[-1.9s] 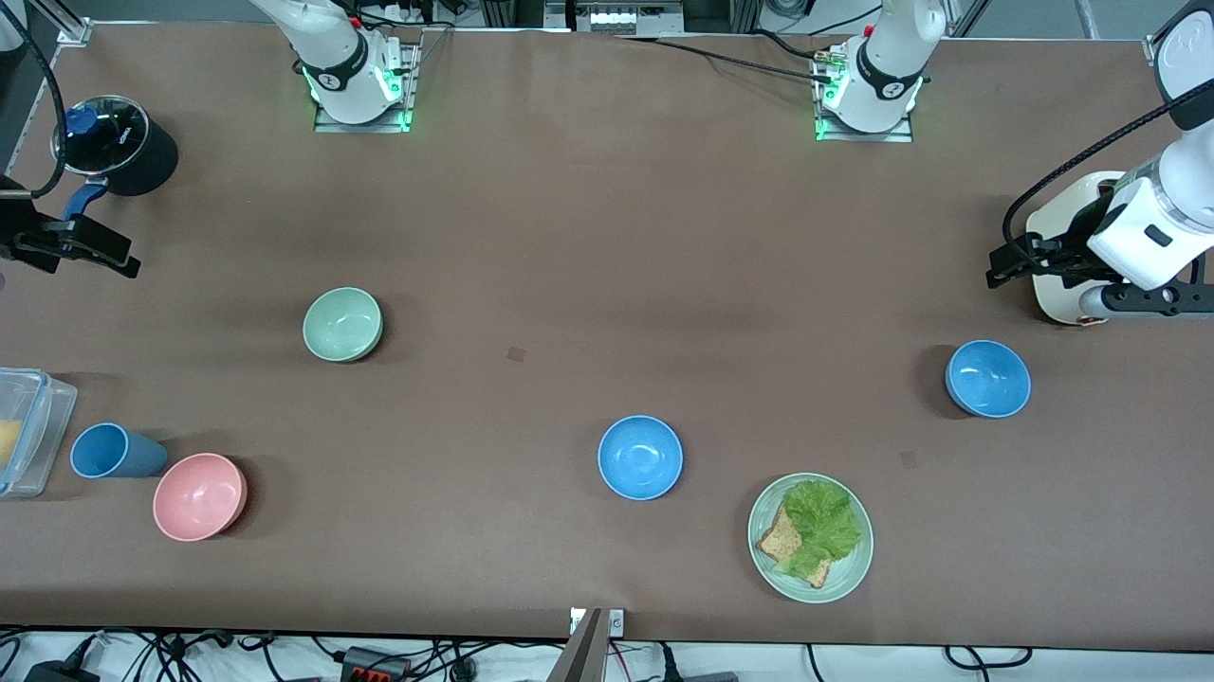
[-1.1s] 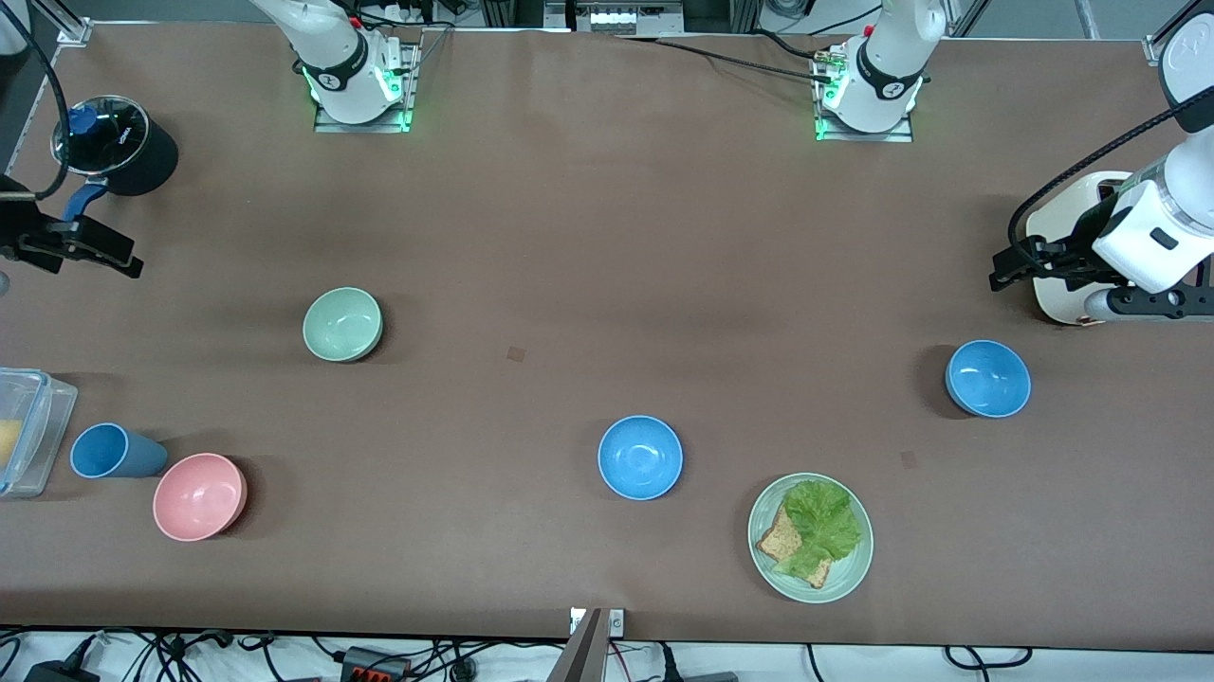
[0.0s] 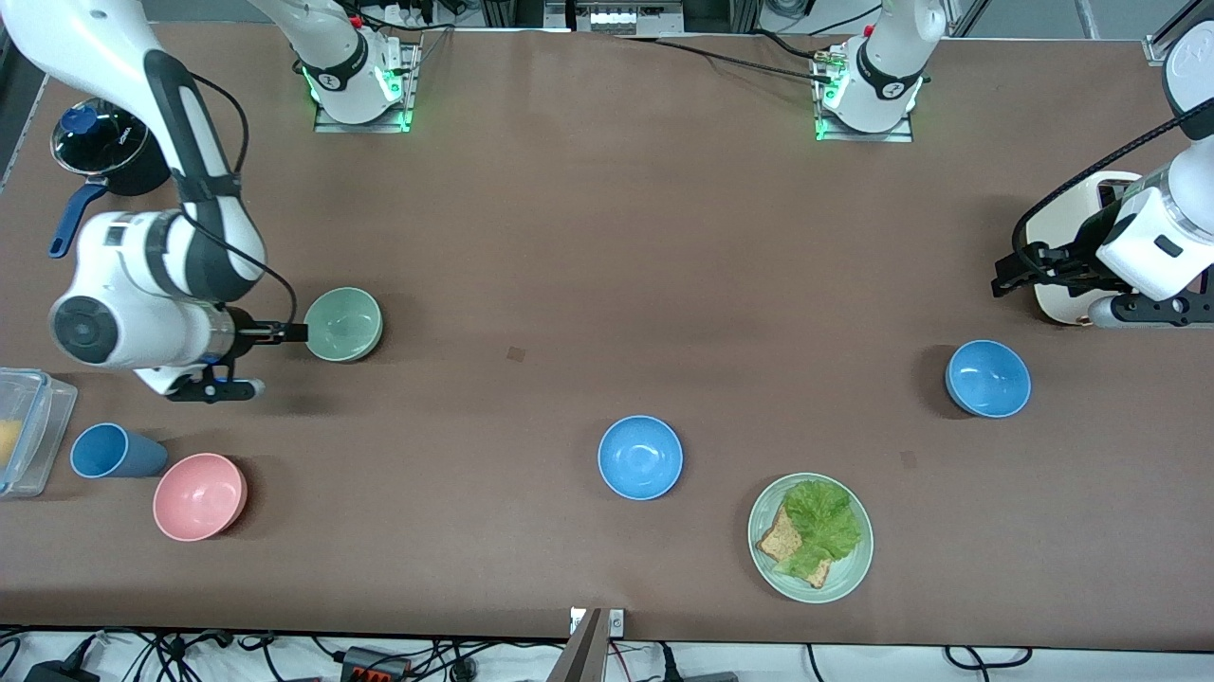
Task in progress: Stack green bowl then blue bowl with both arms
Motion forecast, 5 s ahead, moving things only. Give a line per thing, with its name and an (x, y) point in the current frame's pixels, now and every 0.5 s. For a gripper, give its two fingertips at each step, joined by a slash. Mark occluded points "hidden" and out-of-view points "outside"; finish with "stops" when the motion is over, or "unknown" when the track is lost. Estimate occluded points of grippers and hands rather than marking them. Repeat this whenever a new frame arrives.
green bowl: (343, 324) (343, 324) (345, 324) (379, 327) (482, 305) (595, 279) (614, 277) stops
robot's left gripper: (996, 290)/(1065, 291) (1004, 290)/(1073, 289) (1029, 286)/(1096, 281) (1045, 283)/(1113, 276) (1035, 283)/(1103, 277) (1010, 301)/(1073, 295) (1017, 344)/(1075, 349) (1012, 366)/(1066, 374) (1012, 369)/(1063, 377) (1002, 371)/(1048, 379) (999, 373)/(1037, 379)
robot's right gripper: (249, 333)/(301, 333) (279, 328)/(326, 327) (307, 323)/(320, 323) (335, 329)/(338, 329) (458, 305)/(461, 304) (565, 276)/(568, 275) (579, 282)/(587, 282) (517, 296)/(566, 295) (366, 309)/(432, 319) (264, 326)/(331, 342) (131, 326)/(197, 343)

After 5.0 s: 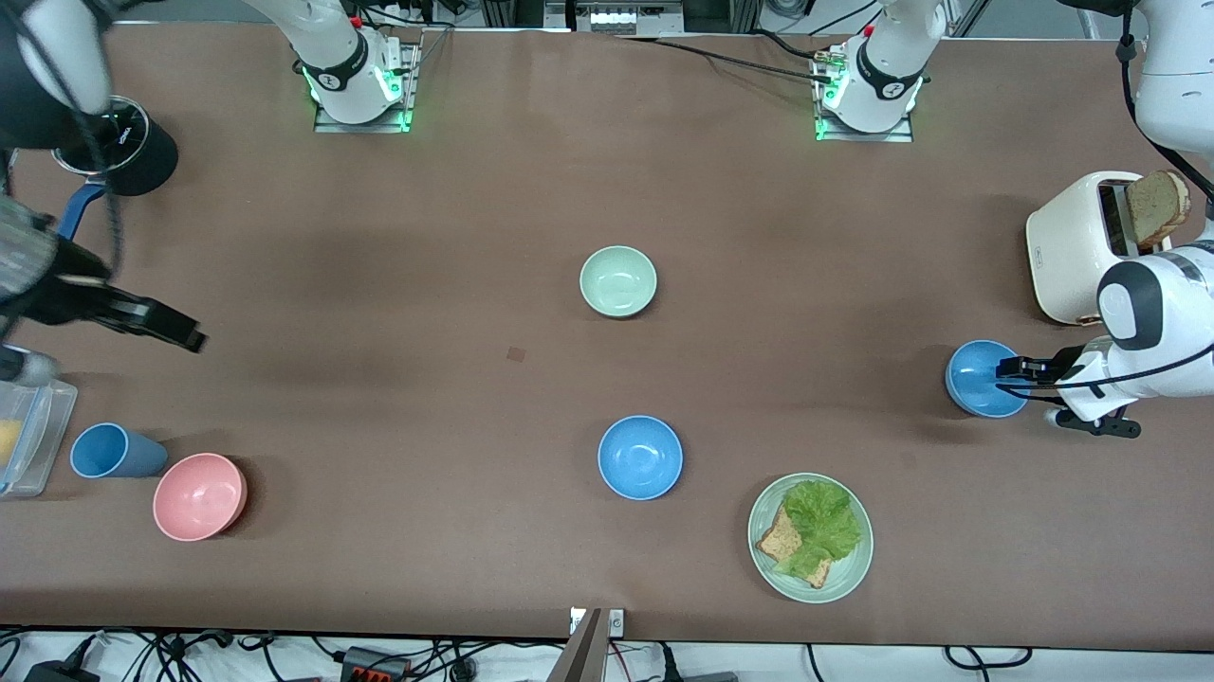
blue bowl: (988, 379) (988, 379) (977, 376) (967, 374) (964, 369) (958, 362) (925, 348) (834, 333) (755, 321) (689, 308) (631, 297)
robot's left gripper: (999, 373)/(1037, 379) (1005, 377)/(1025, 381) (1009, 380)/(1014, 381) (1004, 382)/(1006, 382) (999, 376)/(1001, 377) (996, 370)/(998, 371) (964, 357)/(966, 357) (873, 333)/(876, 333) (755, 308)/(757, 307) (680, 287)/(682, 286) (654, 269)/(655, 267)
robot's right gripper: (131, 326)/(197, 343) (35, 299)/(107, 307) (47, 282)/(122, 288) (81, 258)/(151, 263) (80, 257)/(150, 262) (77, 258)/(147, 263) (75, 259)/(145, 264) (77, 258)/(148, 263) stops

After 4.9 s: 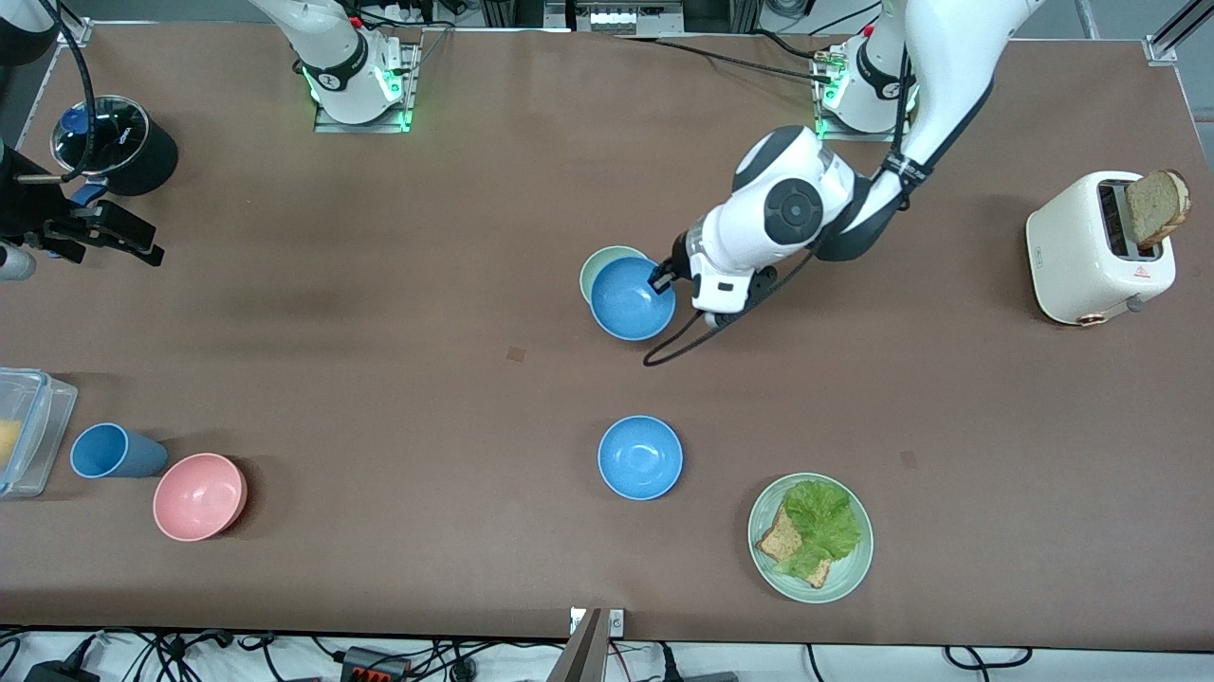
robot's left gripper: (657, 271)/(659, 270) (645, 259)/(647, 258) (646, 258)/(647, 257) (644, 257)/(646, 255) (640, 259)/(648, 252) (662, 267)/(670, 258) (722, 294)/(735, 283) (797, 322)/(837, 301) (907, 346)/(964, 341) (986, 316)/(1052, 314) (1031, 290)/(1101, 284)

